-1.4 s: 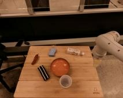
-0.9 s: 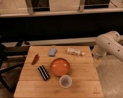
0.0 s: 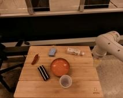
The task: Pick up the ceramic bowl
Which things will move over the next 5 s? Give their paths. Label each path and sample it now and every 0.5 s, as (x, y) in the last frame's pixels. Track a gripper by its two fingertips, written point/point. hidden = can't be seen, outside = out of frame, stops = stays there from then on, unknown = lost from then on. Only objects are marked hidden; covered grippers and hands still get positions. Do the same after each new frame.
robot's right gripper: (95, 71)/(91, 57) (95, 71)/(91, 57) (90, 71)/(85, 57) (87, 71)/(81, 58) (86, 71)/(78, 58) (84, 70)/(76, 58) (83, 70)/(73, 59) (81, 70)/(71, 60) (80, 71)/(68, 61) (78, 71)/(66, 63) (77, 71)/(65, 64)

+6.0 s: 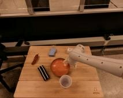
orange ceramic bowl: (60, 67) (60, 67) (60, 67) (60, 67) (59, 66) (60, 64) (61, 63) (62, 62) (62, 61) stops
robot's right gripper: (74, 73)/(62, 67) (74, 74)/(62, 68) (74, 74)/(62, 69) (73, 74)/(62, 69) (69, 73)/(65, 72) (69, 70)/(68, 70) (69, 69)/(68, 69) (70, 68)/(69, 67) (71, 67)/(70, 67) stops

